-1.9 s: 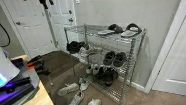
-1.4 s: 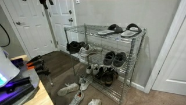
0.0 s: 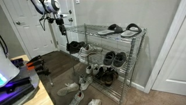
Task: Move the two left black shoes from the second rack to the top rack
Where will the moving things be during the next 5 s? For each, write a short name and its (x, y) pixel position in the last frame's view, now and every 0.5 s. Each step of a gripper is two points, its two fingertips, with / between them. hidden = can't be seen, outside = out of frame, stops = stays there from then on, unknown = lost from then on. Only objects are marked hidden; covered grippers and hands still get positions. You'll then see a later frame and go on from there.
gripper: (65, 35)/(63, 35) (65, 36)/(63, 36) (64, 39)/(62, 38) (65, 42)/(64, 41) (67, 44)/(65, 43) (67, 44)/(66, 43) (70, 45)/(69, 44) (72, 47)/(72, 46) (71, 44)/(71, 42) (72, 44)/(72, 43) (74, 47)/(74, 46)

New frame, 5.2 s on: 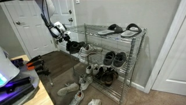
black sneaker: (77, 48) (76, 47) (75, 46) (73, 44) (71, 42) (64, 43) (57, 43) (53, 36) (55, 26) (59, 18) (61, 16)
black sneaker: (73, 46) (73, 46) (72, 45) (70, 43) (69, 42) (62, 43) (55, 42) (52, 36) (54, 27) (57, 19) (60, 17)
gripper: (74, 47)/(73, 46) (73, 48)/(72, 47) (73, 47)/(72, 47) (69, 44)/(68, 43) (67, 44)/(67, 44) (59, 45)/(59, 45) (52, 45)/(53, 45) (44, 37)/(45, 37) (46, 29)/(47, 30) (53, 19)/(53, 20) (55, 18)/(56, 18)

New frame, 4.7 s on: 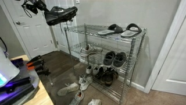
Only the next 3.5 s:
black sneaker: (61, 16) (62, 16) (67, 15) (73, 20) (79, 23) (80, 24) stops
black sneaker: (59, 17) (60, 17) (65, 16) (70, 20) (75, 23) (76, 23) stops
gripper: (54, 18)/(55, 18) (55, 18)/(55, 18) (60, 17)/(60, 17) (69, 18)/(69, 18) (73, 25)/(72, 25) (74, 24)/(74, 24) (76, 22)/(75, 22) (76, 18)/(73, 19)

